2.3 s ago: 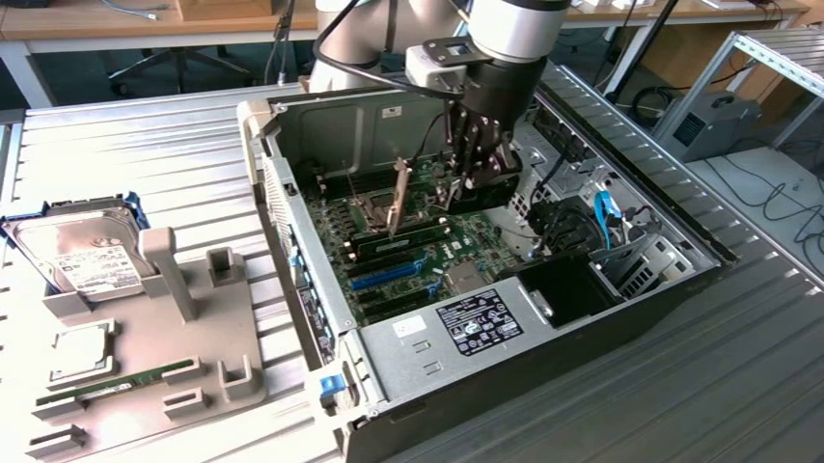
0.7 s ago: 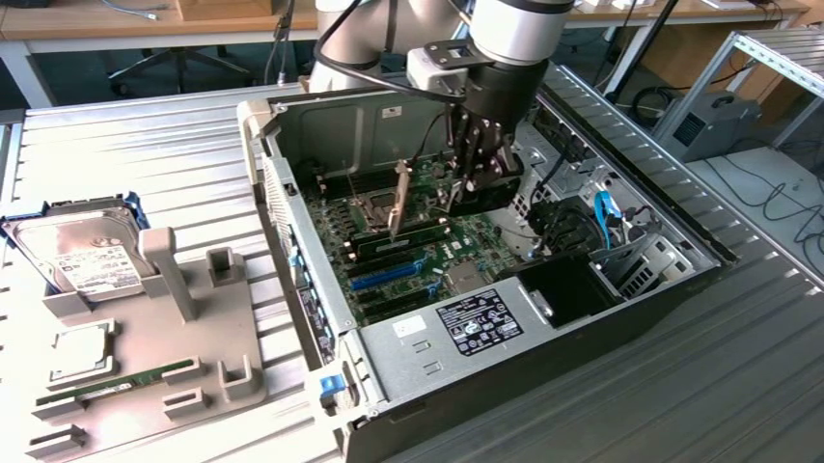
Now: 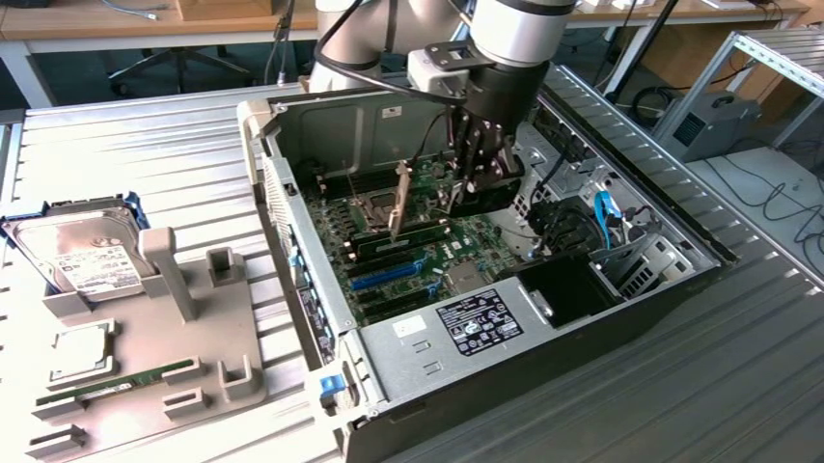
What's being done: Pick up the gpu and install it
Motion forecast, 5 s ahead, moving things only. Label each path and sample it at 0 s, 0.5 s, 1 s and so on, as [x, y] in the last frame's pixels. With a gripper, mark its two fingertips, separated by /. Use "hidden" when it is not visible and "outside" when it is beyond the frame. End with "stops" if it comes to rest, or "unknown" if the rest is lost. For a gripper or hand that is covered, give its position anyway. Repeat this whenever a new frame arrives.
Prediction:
black graphics card with metal bracket: [460, 195] [459, 198] [458, 201] [456, 209] [453, 214] [449, 216] [448, 217] stops
gripper: [461, 188]/[467, 198] [461, 189]/[467, 199] [458, 193]/[464, 203] [455, 198]/[461, 208] [454, 205]/[460, 216] [451, 207]/[457, 218] [450, 208]/[456, 219] stops

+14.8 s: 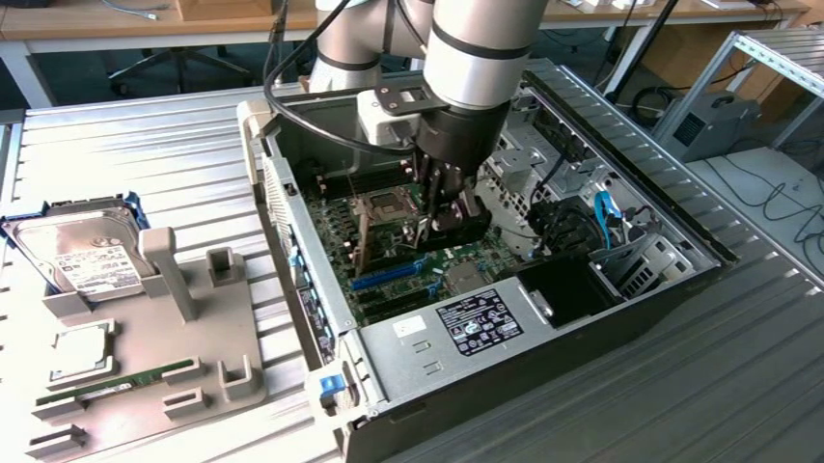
gripper: [428, 224]/[433, 235] [426, 224]/[432, 235] [425, 224]/[431, 236] [425, 225]/[430, 236] [423, 225]/[429, 236] [421, 226]/[427, 237] [419, 225]/[424, 236] [415, 224]/[421, 235] stops

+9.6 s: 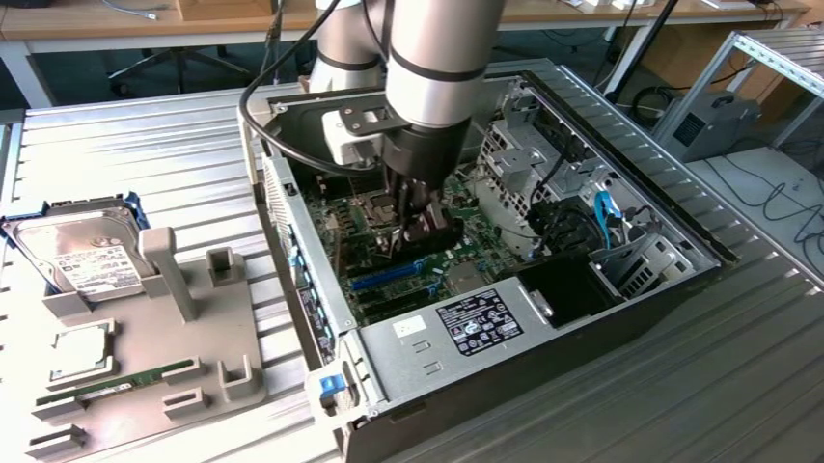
black graphics card with metal bracket: [398, 242] [396, 244] [394, 247] [391, 250] [388, 254] [385, 257] [383, 259] stops
gripper: [402, 234]/[407, 244] [403, 237]/[408, 248] [398, 239]/[404, 249] [394, 241]/[400, 252] [391, 244]/[396, 255] [389, 247]/[395, 258] [386, 251]/[392, 261] stops

